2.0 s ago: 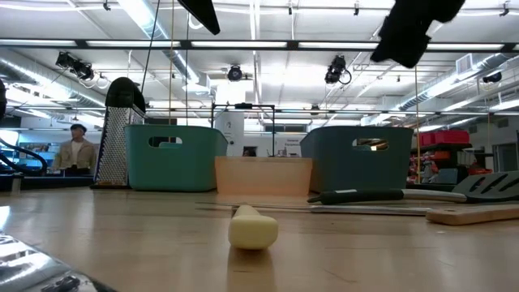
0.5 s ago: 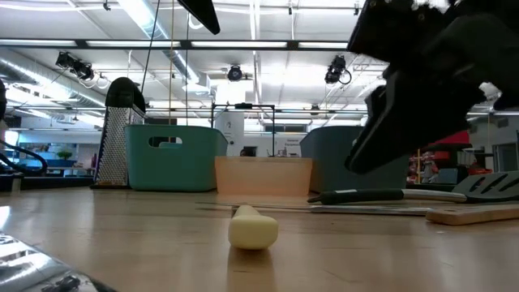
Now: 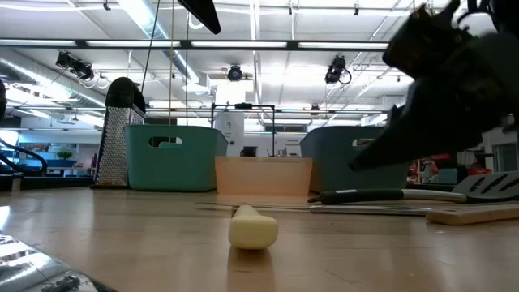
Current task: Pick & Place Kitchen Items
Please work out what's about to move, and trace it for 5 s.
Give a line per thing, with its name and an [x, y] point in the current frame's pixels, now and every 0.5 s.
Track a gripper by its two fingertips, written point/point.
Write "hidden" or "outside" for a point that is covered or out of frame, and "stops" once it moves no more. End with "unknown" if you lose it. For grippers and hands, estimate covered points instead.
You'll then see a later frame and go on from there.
robot's left gripper: [217, 32]/[218, 32] [222, 29]/[223, 28] [222, 30]/[223, 29] [222, 29]/[222, 28] [225, 45]/[225, 44] [225, 107]/[224, 108] [218, 153]/[215, 155] [205, 199]/[199, 204] [217, 191]/[203, 205] [214, 221]/[201, 232] [212, 227]/[206, 231]
robot's right gripper: [354, 166]/[350, 169] [351, 178]/[348, 177] [335, 212]/[332, 208] [332, 229]/[331, 224] [338, 236]/[338, 233] [340, 238]/[340, 236] [340, 236]/[339, 234] [336, 234]/[335, 233] stops

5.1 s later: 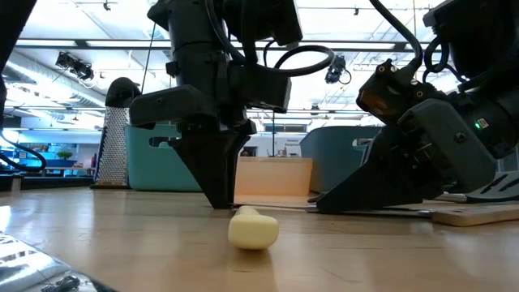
silver table knife: [323, 209] [323, 209] [321, 202] [322, 196] [321, 192] [310, 186] [299, 180] [299, 177] [301, 176] [303, 173] [303, 162]
cream-handled knife: [250, 222] [250, 223] [252, 221] [255, 219] [259, 219] [260, 221] stops
robot's left gripper: [213, 227]/[207, 230] [220, 212]/[215, 215] [222, 197]/[222, 197] [233, 196]/[233, 196] [234, 196]/[234, 196] [225, 184]/[225, 184] [227, 155]/[227, 155] [227, 155]/[227, 155] [230, 149]/[230, 149] [238, 139]/[238, 139] [235, 129]/[234, 130]
robot's right gripper: [334, 234]/[334, 233] [327, 212]/[326, 212] [319, 188]/[319, 188] [320, 191]/[320, 191] [312, 175]/[312, 175] [307, 127]/[306, 128] [311, 138]/[311, 138] [303, 157]/[304, 158] [288, 169]/[290, 169] [296, 177]/[296, 177] [289, 167]/[290, 167]

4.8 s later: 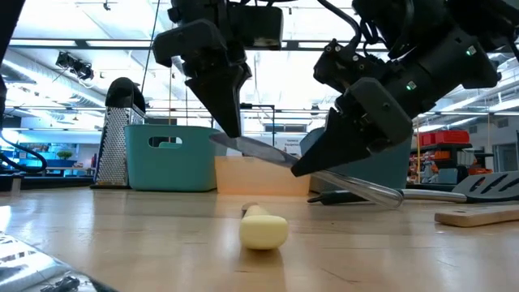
silver table knife: [306, 169] [301, 131] [297, 84] [288, 73] [277, 84] [269, 116] [268, 132] hidden hidden hidden hidden
robot's left gripper: [238, 132]/[238, 132] [235, 77]/[235, 78] [203, 20]/[203, 20] outside outside outside outside outside outside outside outside
robot's right gripper: [293, 172]/[293, 172] [286, 126]/[286, 127] [285, 76]/[286, 77] [275, 64]/[276, 65] [269, 88]/[271, 89] [263, 115]/[264, 117] [259, 135]/[260, 136] [257, 134]/[264, 138] [243, 118]/[247, 121] [239, 59]/[242, 65] [250, 31]/[252, 38]

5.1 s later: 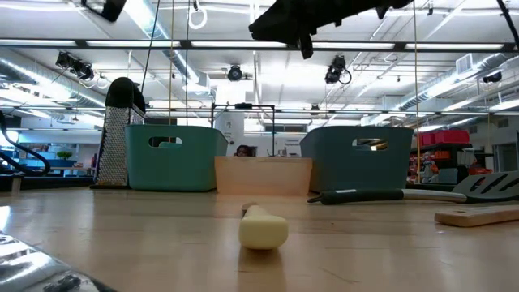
silver table knife: [36, 268] [36, 268] [36, 268] [36, 268] [36, 268] [36, 268] [36, 268] [36, 268] [36, 268] [36, 268] [66, 250]
robot's left gripper: outside [2, 27]/outside [17, 86]/outside [7, 157]/outside outside outside outside outside outside stops
robot's right gripper: [250, 30]/[252, 37] [249, 24]/[251, 31] [249, 10]/[251, 20] outside/[257, 3] [252, 2]/[255, 14] [245, 3]/[248, 16] outside/[242, 12] outside/[205, 19] [97, 119]/[122, 151] [98, 151]/[124, 179] [113, 173]/[140, 199]

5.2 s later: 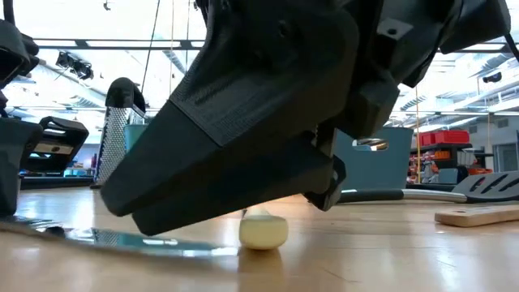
silver table knife: [85, 238] [93, 233] [101, 229] [109, 225] [114, 226] [118, 227] [114, 229] [112, 229] [112, 228] [112, 227] [116, 226]
cream-handled knife: [261, 223] [272, 223] [282, 223] [293, 223] [323, 222] [354, 221] stops
robot's left gripper: [10, 240]/outside [14, 240]/outside [4, 243]/outside [2, 244]/outside [23, 238]/outside [32, 219]/[26, 219] [38, 197]/outside [42, 210]/outside [44, 233]/outside [55, 258]/[11, 274] [60, 258]/[48, 262]
robot's right gripper: [124, 186]/[150, 210] [139, 198]/[159, 212] [160, 210]/[176, 218] [178, 219]/[192, 224] [208, 234]/[219, 234] [208, 237]/[220, 237] [208, 235]/[219, 235] [206, 233]/[218, 233] [206, 232]/[217, 231] [198, 229]/[210, 228] [205, 243]/[223, 244]

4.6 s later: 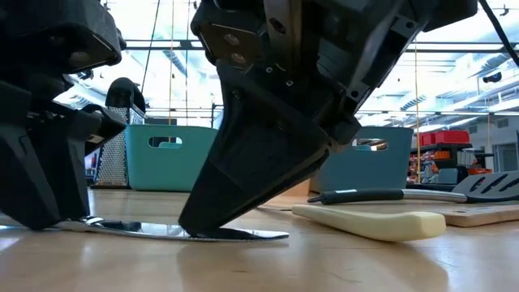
silver table knife: [112, 227] [117, 225] [124, 225] [130, 225] [138, 224] [136, 220] [138, 219] [142, 218] [165, 213] [205, 199] [236, 179]
cream-handled knife: [354, 221] [354, 221] [354, 221] [354, 221] [354, 221] [354, 221] [354, 221] [354, 221] [357, 221] [365, 218] [368, 214]
robot's left gripper: [56, 255]/[20, 268] [64, 258]/[53, 262] [65, 257]/[53, 261] [72, 257]/[61, 260] [84, 251]/[74, 253] [105, 216]/[97, 216] [102, 215]/[93, 214] [105, 213]/[96, 212] [112, 185]/[111, 185] [102, 175]/[102, 175] [122, 125]/[122, 124]
robot's right gripper: [194, 229]/[206, 230] [210, 247]/[228, 246] [253, 262]/[264, 250] outside/[286, 280] outside outside/[290, 282] [271, 290]/[278, 271] [267, 274]/[274, 256] [268, 276]/[275, 258] [277, 267]/[277, 266] [283, 186]/[283, 186]

